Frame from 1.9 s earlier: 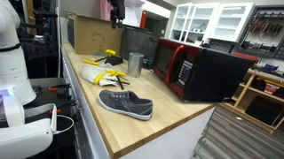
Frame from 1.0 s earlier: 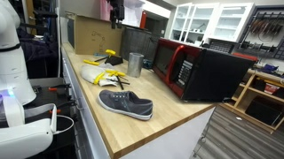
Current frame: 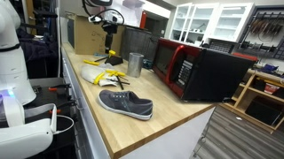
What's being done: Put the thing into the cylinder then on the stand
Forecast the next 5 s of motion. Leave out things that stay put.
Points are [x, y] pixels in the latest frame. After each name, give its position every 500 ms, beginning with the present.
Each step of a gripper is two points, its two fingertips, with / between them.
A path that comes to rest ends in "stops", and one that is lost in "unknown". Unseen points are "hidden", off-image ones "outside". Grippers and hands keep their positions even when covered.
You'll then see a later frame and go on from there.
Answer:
thin hex key with yellow T-handle: [118, 76] [118, 76] [118, 76] [118, 76] [118, 76] [119, 75] [119, 75] [120, 70] [120, 62] [121, 54] [124, 50]
gripper: [108, 53]/[109, 50] [107, 63]/[112, 59] [108, 72]/[116, 69] [110, 77]/[118, 74] [113, 78]/[118, 75] [114, 75]/[121, 71] [117, 75]/[120, 74] [118, 75]/[119, 74] [118, 68]/[118, 68] [121, 53]/[122, 53] [123, 42]/[124, 41]

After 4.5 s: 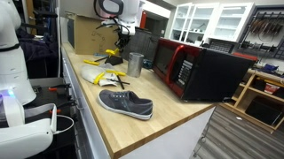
thin hex key with yellow T-handle: [121, 53] [124, 50] [128, 48] [131, 45] [132, 48] [133, 51] [134, 54] [135, 58] stops
gripper: [121, 52]/[122, 52] [123, 41]/[124, 41] [127, 42]/[128, 42] [132, 45]/[133, 44] [132, 44]/[133, 44] [133, 51]/[134, 50] [135, 54]/[139, 52] [137, 53]/[145, 45] [132, 49]/[135, 42] [134, 48]/[134, 43] [136, 52]/[135, 46]

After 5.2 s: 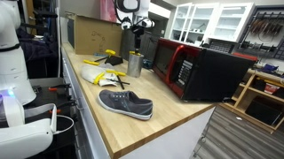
thin hex key with yellow T-handle: [135, 60] [135, 60] [135, 60] [135, 57] [136, 49] [134, 39] [131, 37] [130, 37] [127, 38] [124, 36] [122, 34]
gripper: [137, 53]/[136, 48] [137, 55]/[136, 49] [136, 56]/[135, 53] [136, 55]/[136, 54] [138, 43]/[137, 43] [135, 33]/[133, 33] [132, 32]/[131, 32] [132, 32]/[130, 32] [128, 32]/[126, 32] [125, 31]/[123, 30] [122, 28]/[120, 28]

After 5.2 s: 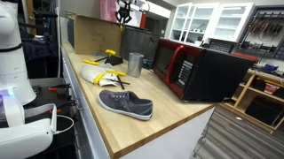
thin hex key with yellow T-handle: [121, 34] [118, 34] [115, 35] [112, 37] [113, 39] [117, 40] [118, 42] [116, 45] [113, 46] [112, 47] [112, 49]
gripper: [122, 27]/[120, 27] [121, 27]/[120, 26] [119, 29]/[118, 28] [113, 32]/[111, 32] [111, 35]/[110, 34] [119, 36]/[117, 36] [118, 37]/[117, 36] [116, 41]/[115, 41] [113, 43]/[112, 42] [113, 44]/[111, 43] [112, 46]/[111, 45]

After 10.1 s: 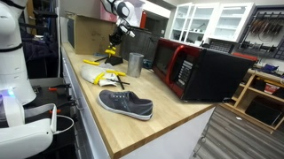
gripper: [112, 49]/[111, 48] [112, 49]/[111, 48] [112, 49]/[111, 48] [112, 49]/[111, 48] [112, 49]/[111, 49] [112, 49]/[110, 49] [114, 46]/[110, 44] [121, 36]/[114, 36] [126, 26]/[116, 25] [130, 23]/[117, 21] [131, 25]/[118, 23]

